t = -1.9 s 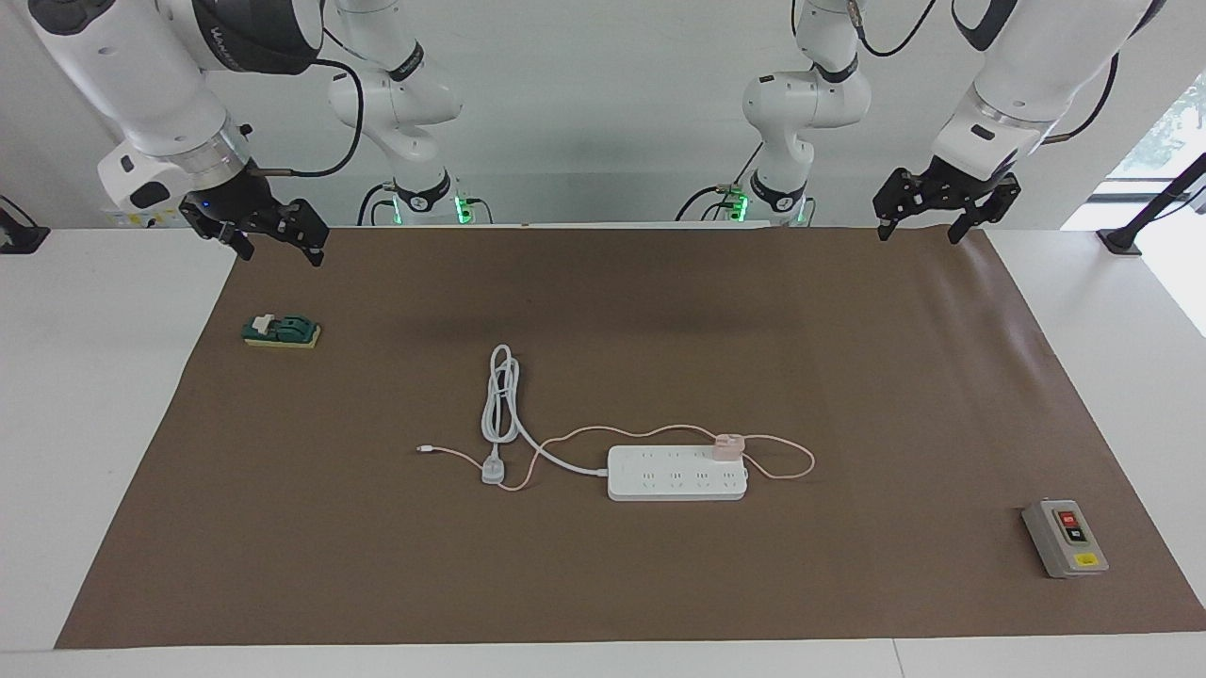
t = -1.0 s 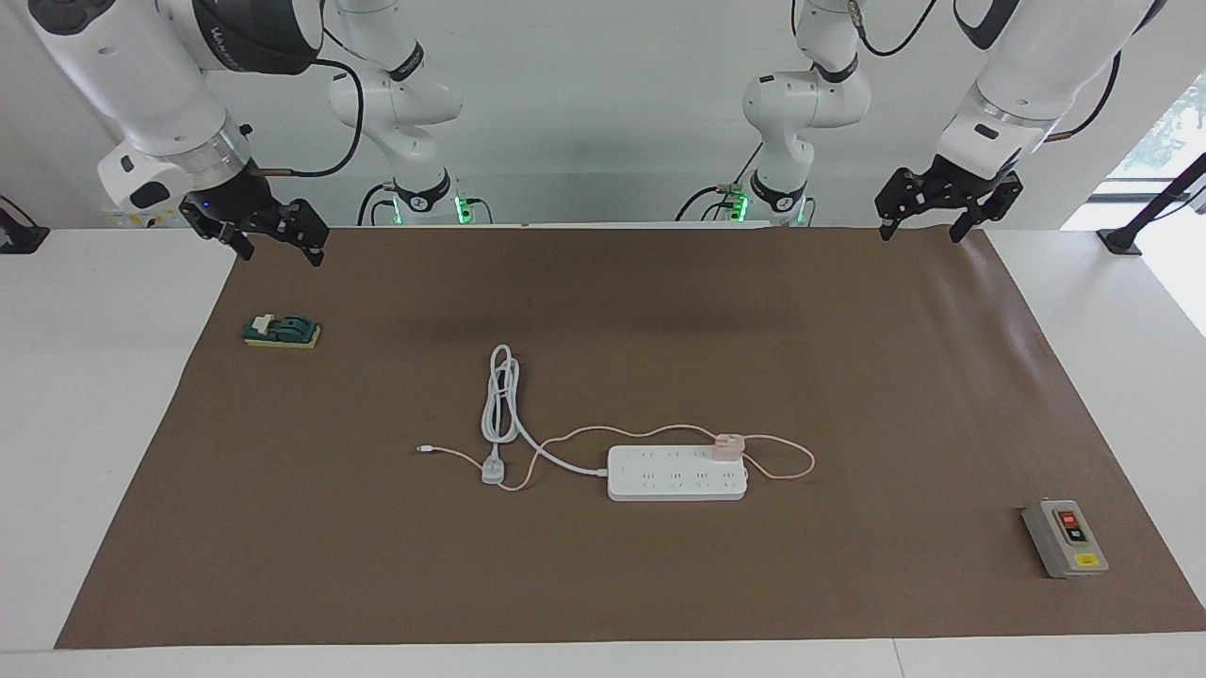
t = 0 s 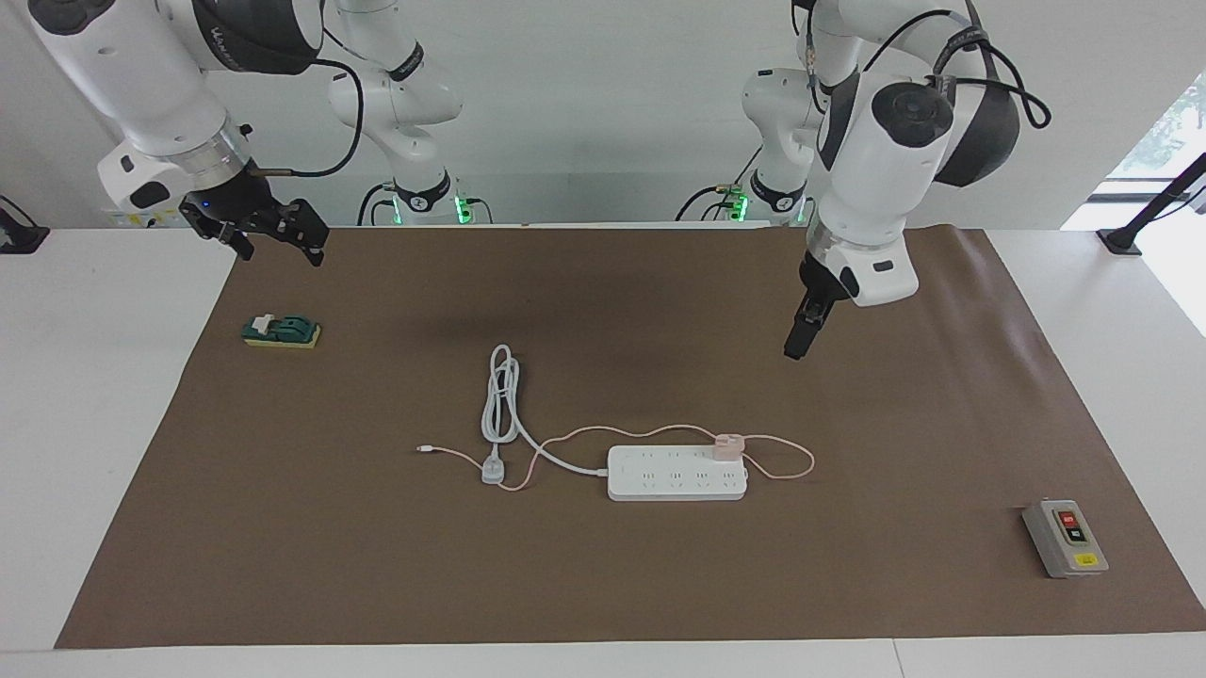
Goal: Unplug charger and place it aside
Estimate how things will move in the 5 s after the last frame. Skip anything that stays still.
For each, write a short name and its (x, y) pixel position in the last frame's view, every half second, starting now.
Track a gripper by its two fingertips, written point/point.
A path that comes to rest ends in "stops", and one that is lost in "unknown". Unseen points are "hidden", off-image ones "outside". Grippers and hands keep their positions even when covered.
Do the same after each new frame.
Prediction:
robot's left gripper: (794, 361)/(811, 316) (781, 419)/(778, 367) (751, 453)/(747, 401) (736, 462)/(733, 410) (738, 465)/(735, 414) stops
robot's right gripper: (252, 255)/(317, 260) (252, 255)/(317, 260) (252, 255)/(317, 260) (252, 255)/(317, 260) (252, 255)/(317, 260) (252, 255)/(317, 260) (252, 255)/(317, 260) (252, 255)/(317, 260) (293, 258)/(352, 268) (423, 295)/(446, 331) (522, 348)/(527, 396)

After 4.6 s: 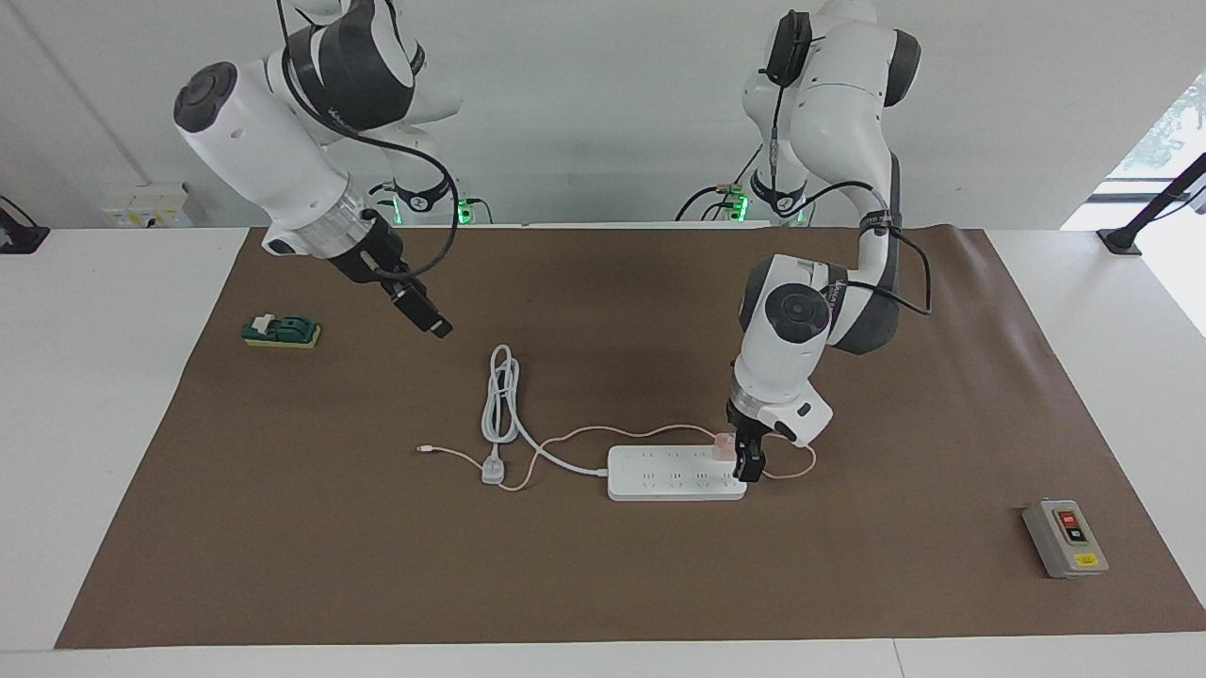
robot's right gripper: (450, 307)/(464, 349) (534, 361)/(537, 411) (571, 416)/(571, 471) (625, 410)/(631, 461) (620, 407)/(629, 457) (615, 415)/(630, 462) (615, 429)/(628, 475) (623, 445)/(634, 492) stops

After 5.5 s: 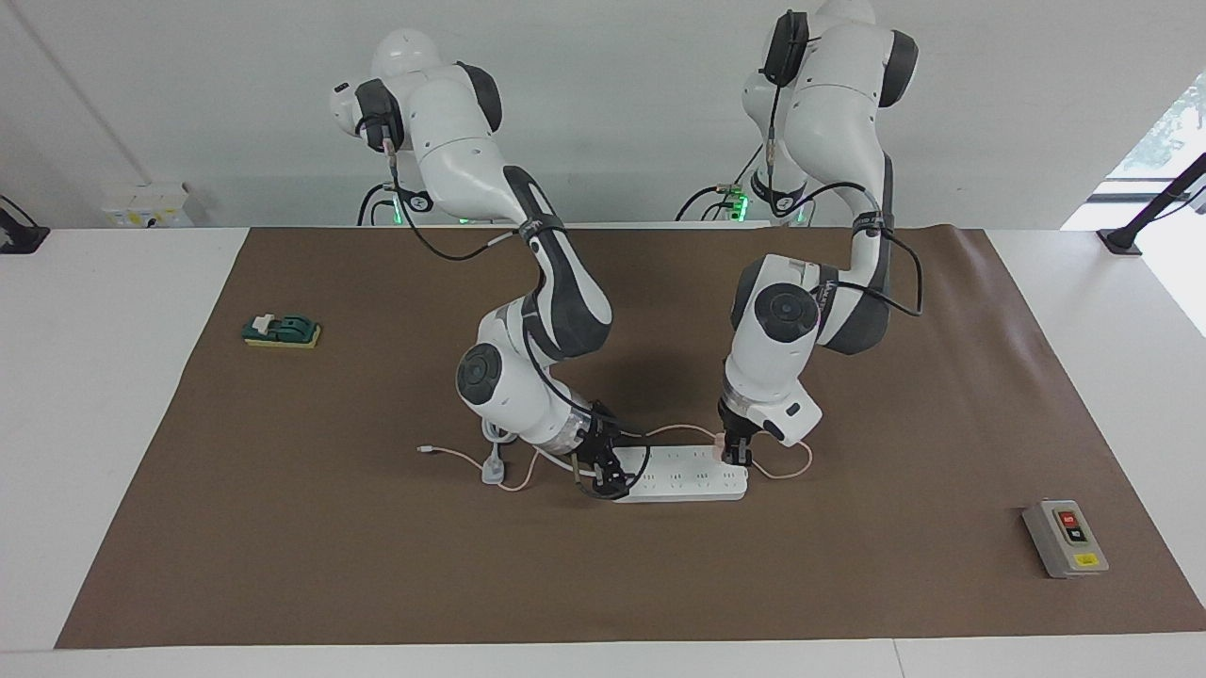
pink charger with cable: (727, 446) (727, 446) (727, 446) (727, 446) (727, 446) (727, 446) (727, 446) (727, 446) (727, 446) (728, 446) (751, 426)
robot's left gripper: (731, 457)/(730, 441) (731, 457)/(730, 441) (731, 457)/(730, 441) (731, 457)/(730, 441) (731, 457)/(730, 441) (731, 457)/(730, 440) (731, 456)/(731, 439) (731, 456)/(731, 439) (731, 456)/(731, 439) (731, 457)/(731, 440) (770, 421)/(766, 403)

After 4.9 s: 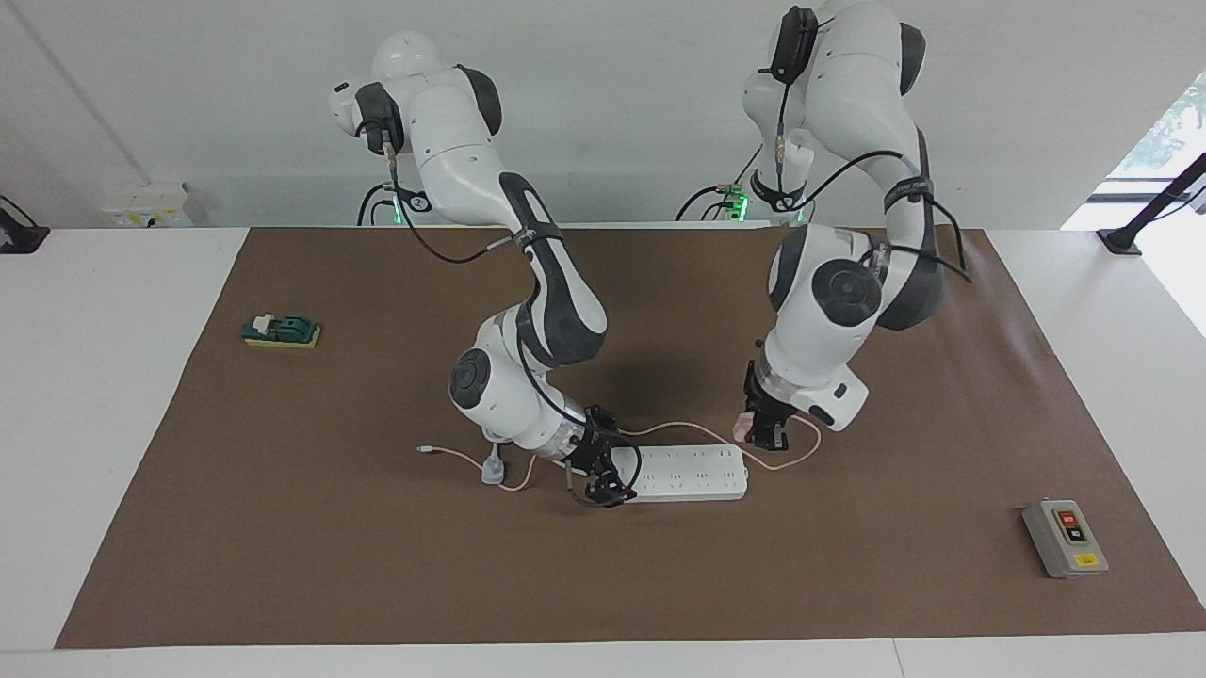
pink charger with cable: (750, 429) (755, 396) (768, 379) (779, 370) (799, 342) (806, 338) (821, 347) stops
robot's left gripper: (771, 422)/(766, 404) (757, 404)/(761, 388) (766, 381)/(780, 371) (781, 338)/(796, 333) (792, 330)/(807, 326) (807, 336)/(849, 328) (854, 328)/(901, 319) (928, 297)/(980, 282) (960, 247)/(1012, 236) (918, 248)/(979, 238) (896, 245)/(959, 242)
robot's right gripper: (627, 449)/(632, 495) (627, 449)/(632, 495) (626, 449)/(631, 497) (621, 448)/(627, 498) (588, 442)/(602, 490) (506, 402)/(534, 445) (419, 346)/(464, 375) (307, 307)/(364, 319) (297, 259)/(361, 266) (292, 248)/(355, 256) (287, 252)/(352, 256)

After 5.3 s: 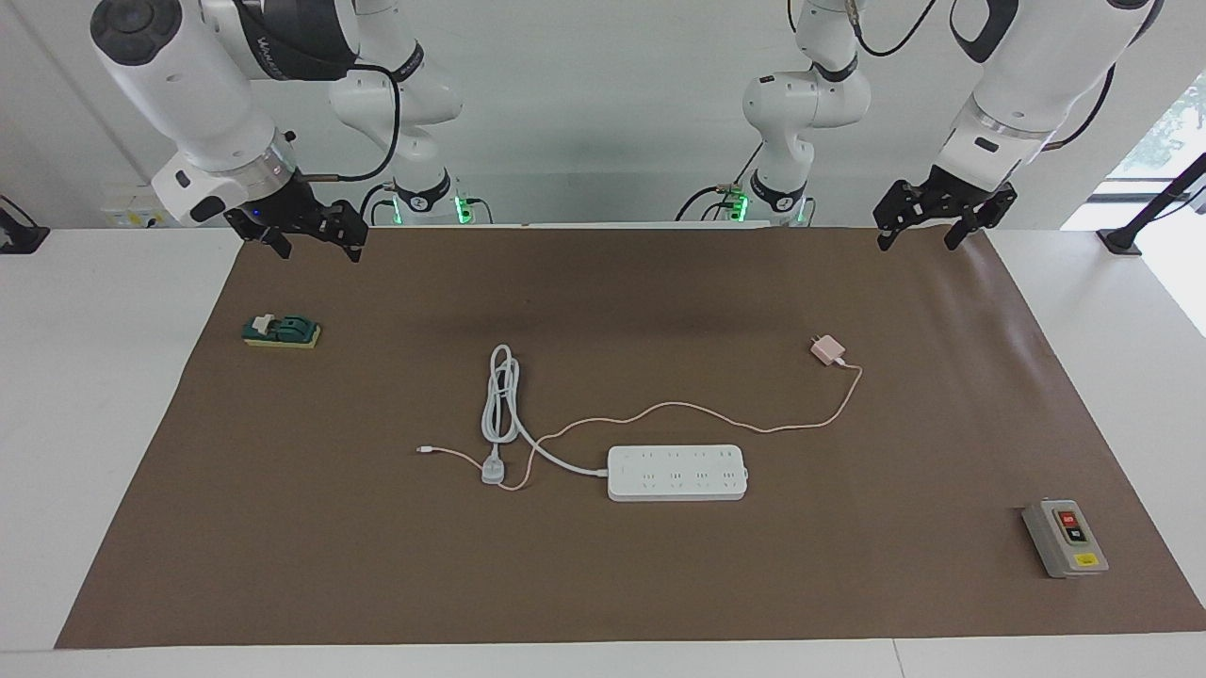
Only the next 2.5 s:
robot's right gripper: (289, 253)/(354, 256) (280, 251)/(344, 255) (263, 252)/(326, 257) (254, 265)/(319, 270) stops

